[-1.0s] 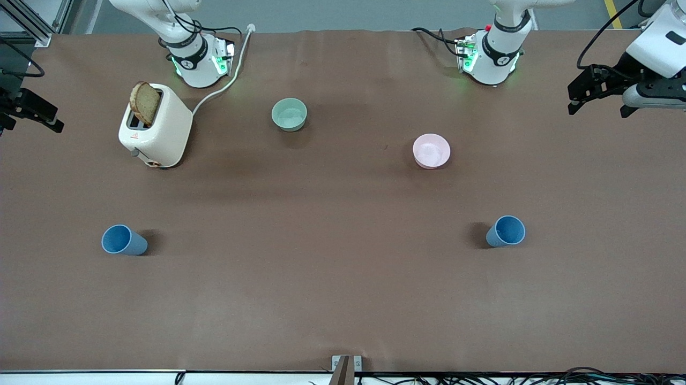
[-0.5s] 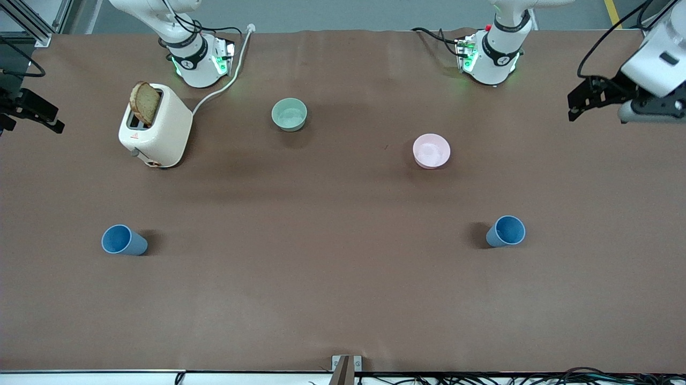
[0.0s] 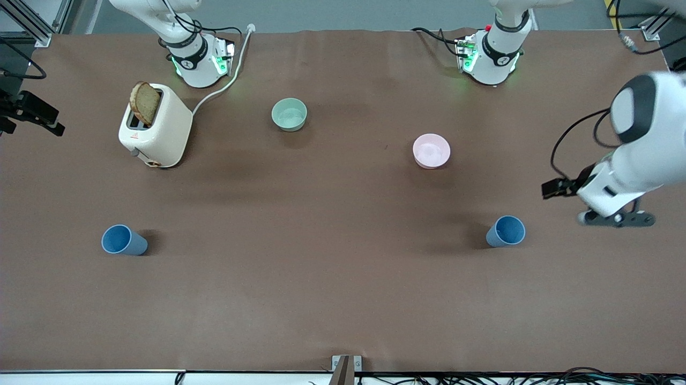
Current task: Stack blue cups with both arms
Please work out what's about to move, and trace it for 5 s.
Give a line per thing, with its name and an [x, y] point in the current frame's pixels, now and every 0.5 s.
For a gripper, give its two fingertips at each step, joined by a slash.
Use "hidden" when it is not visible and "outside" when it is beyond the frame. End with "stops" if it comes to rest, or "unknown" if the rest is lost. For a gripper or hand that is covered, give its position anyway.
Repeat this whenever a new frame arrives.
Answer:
blue cup: [506, 231] [506, 231] [506, 231] [498, 232] [427, 220] [365, 204] [340, 199] [326, 199] stops
blue cup: [123, 240] [123, 240] [123, 240] [123, 240] [123, 240] [123, 240] [123, 240] [124, 241] [150, 234] [177, 226] [248, 193]
robot's left gripper: [546, 196]/[583, 197] [514, 222]/[545, 224] [512, 230]/[525, 230] [509, 234]/[511, 234] [435, 219]/[437, 219] [377, 201]/[378, 201] [342, 196]/[343, 196] [337, 195]/[338, 194] [336, 193]/[338, 193] [332, 204]/[349, 198] [395, 211]/[430, 199]
robot's right gripper: [15, 130]/[61, 132] [16, 132]/[61, 135] [22, 187]/[62, 192] [54, 230]/[86, 236] [69, 240]/[99, 245] [87, 241]/[113, 246] [102, 241]/[115, 243] [107, 240]/[108, 240] [118, 236]/[120, 236] [162, 225]/[164, 226] [228, 196]/[230, 196]

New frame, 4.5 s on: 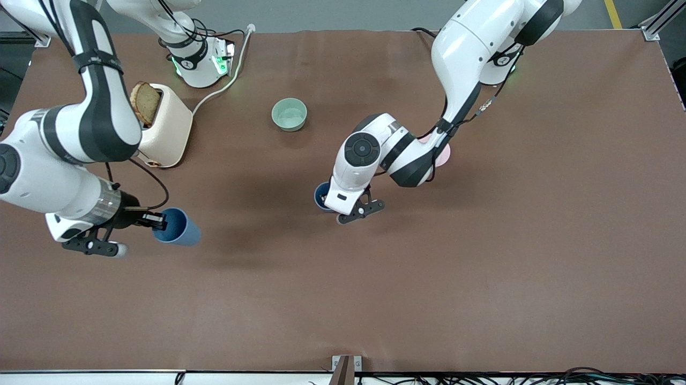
blue cup: [176, 227] [247, 194] [318, 161] [338, 161] [336, 172] [332, 177] [327, 184] [329, 191] stops
robot's left gripper: [332, 204]/[348, 198] [393, 212]/[428, 199] [474, 196]/[516, 188] [561, 162]/[611, 162] [570, 131]/[620, 135] [568, 117]/[617, 120] [580, 108]/[630, 109] [580, 109]/[629, 110] [581, 110]/[630, 111] stops
robot's right gripper: [162, 226]/[163, 226] [226, 197]/[227, 197] [308, 157]/[310, 157] [323, 162]/[325, 162] [322, 174]/[323, 173] [318, 178]/[319, 178] [311, 183]/[312, 183] [306, 184]/[318, 184] [234, 191]/[267, 196] [118, 176]/[155, 186] [12, 142]/[59, 147]

